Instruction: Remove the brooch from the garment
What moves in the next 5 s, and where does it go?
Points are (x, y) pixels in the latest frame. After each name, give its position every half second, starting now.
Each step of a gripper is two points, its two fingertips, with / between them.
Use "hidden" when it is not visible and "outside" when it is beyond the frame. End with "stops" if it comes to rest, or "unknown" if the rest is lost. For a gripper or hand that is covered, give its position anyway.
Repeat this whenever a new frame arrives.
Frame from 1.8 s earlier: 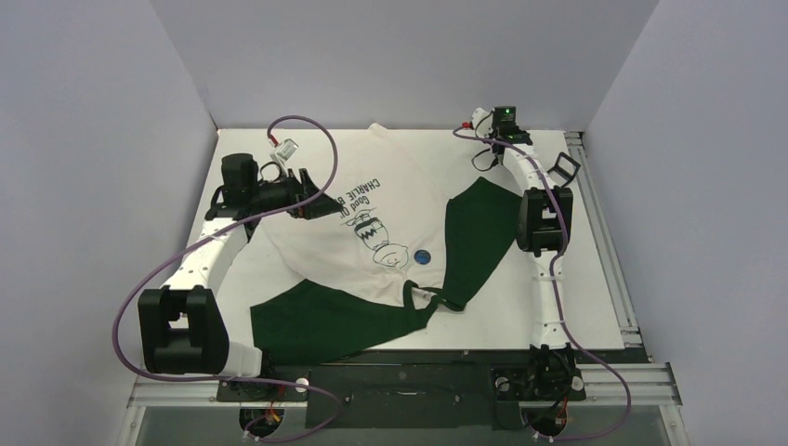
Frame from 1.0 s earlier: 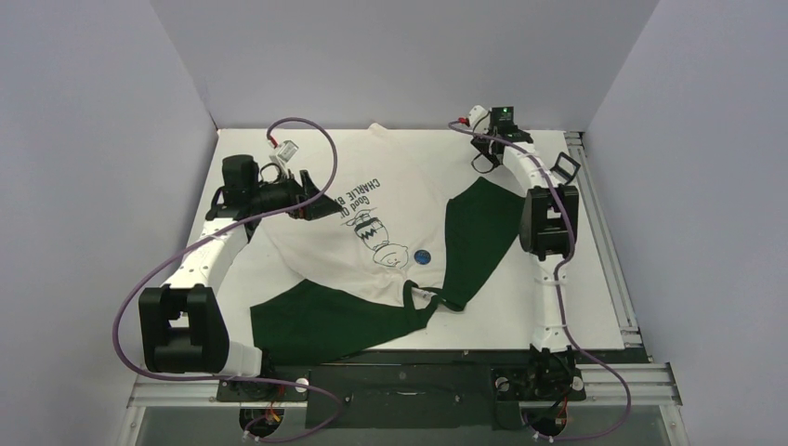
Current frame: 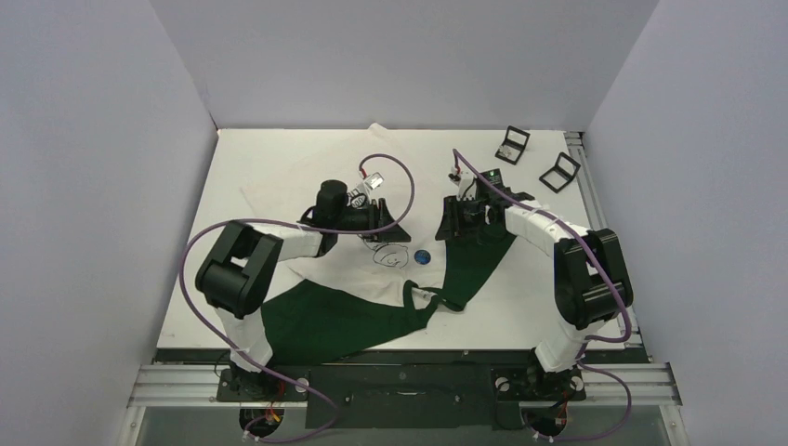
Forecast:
robot's left gripper: (405, 237)/(410, 237) (417, 250)/(421, 248) (414, 252)/(420, 250) (419, 257)/(423, 255) (422, 256)/(422, 256) (424, 253)/(424, 253) (423, 254)/(425, 253) (424, 249)/(426, 246) stops
robot's right gripper: (436, 239)/(442, 238) (434, 244)/(437, 244) (430, 248)/(432, 248) (427, 253)/(428, 253) (432, 254)/(439, 253) (427, 258)/(440, 252) (422, 258)/(433, 251) (422, 258)/(433, 251) (423, 258)/(432, 253) (429, 253)/(431, 253) (435, 246)/(435, 246)

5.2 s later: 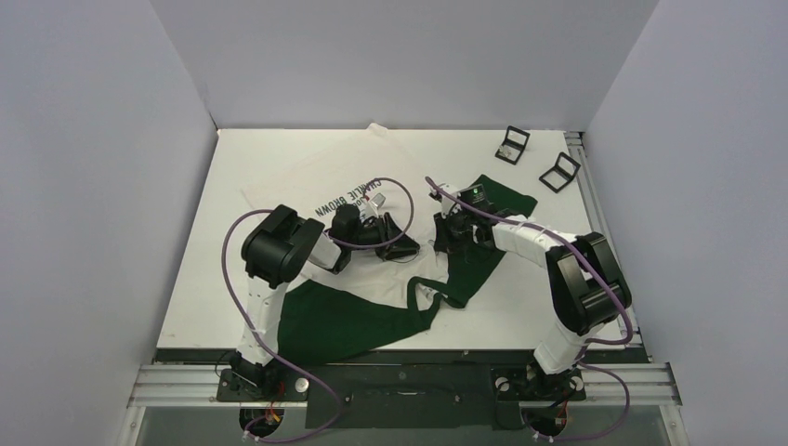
robot's left gripper: (417, 250)/(419, 246) (406, 252)/(411, 248) (401, 236)/(410, 237) (406, 236)/(415, 240) (415, 239)/(421, 241) (422, 242)/(426, 244) (424, 243)/(429, 246) (427, 245)/(429, 246) (428, 245)/(429, 246) (427, 244)/(430, 246) (416, 243)/(421, 245)

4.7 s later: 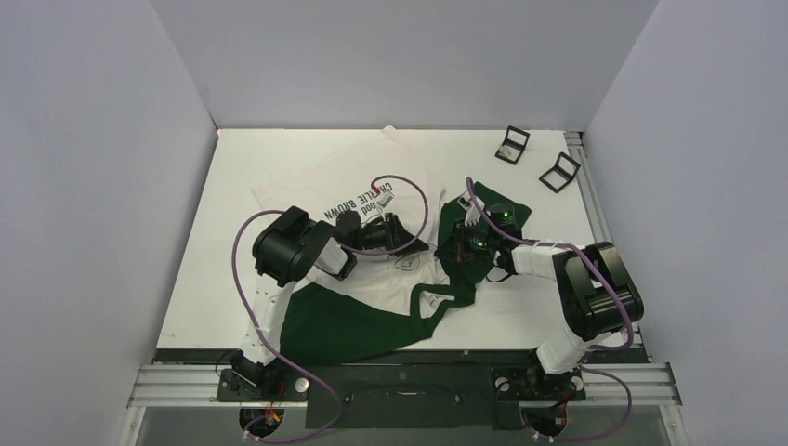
round blue brooch: (437, 254) (437, 255) hidden hidden hidden (442, 218) (413, 220) (400, 230) (396, 236) stops
robot's left gripper: (425, 243)/(429, 245) (409, 232)/(415, 235) (396, 228)/(402, 231) (386, 224)/(392, 227) (378, 223)/(385, 225) (365, 217)/(373, 221) (372, 219)/(377, 226) (387, 231)/(388, 235) stops
robot's right gripper: (435, 255)/(435, 255) (434, 256)/(434, 256) (434, 253)/(434, 253) (446, 255)/(446, 255) (456, 254)/(456, 254) (448, 222)/(448, 222) (417, 221)/(417, 221) (404, 232)/(404, 232) (399, 239)/(399, 239) (399, 240)/(401, 237) (395, 236)/(399, 233)

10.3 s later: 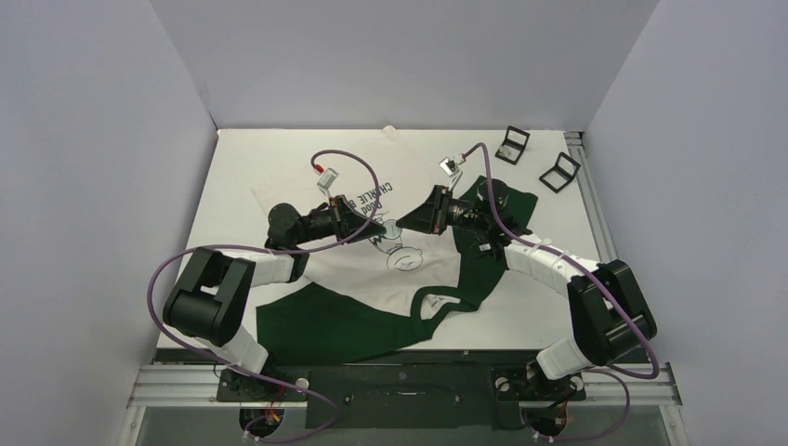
round blue brooch: (392, 229) (391, 230) (392, 233) (457, 214) hidden hidden hidden hidden hidden hidden hidden
robot's left gripper: (386, 228)/(386, 228) (386, 228)/(386, 228) (385, 229)/(386, 232) (372, 220)/(381, 225) (352, 204)/(372, 213) (344, 209)/(367, 219) stops
robot's right gripper: (396, 222)/(397, 222) (396, 226)/(396, 226) (397, 231)/(397, 231) (436, 215)/(436, 215) (533, 187)/(533, 187) (550, 175)/(550, 175) (559, 174)/(559, 174) (561, 171)/(561, 171) (560, 171)/(561, 171) (556, 174)/(561, 171) (548, 183)/(556, 178)

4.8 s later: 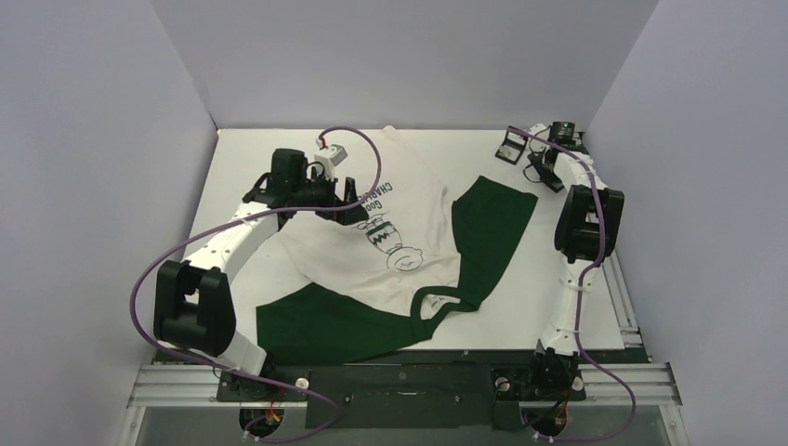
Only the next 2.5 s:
robot's left gripper: (346, 206)/(368, 215) (327, 213)/(349, 226) (308, 228)/(330, 244) (296, 227)/(319, 240) (289, 224)/(312, 235) (276, 208)/(301, 217)
robot's right gripper: (550, 181)/(558, 176) (532, 181)/(541, 176) (483, 205)/(490, 201) (491, 224)/(495, 221) (502, 228)/(506, 226) (508, 211)/(518, 206)

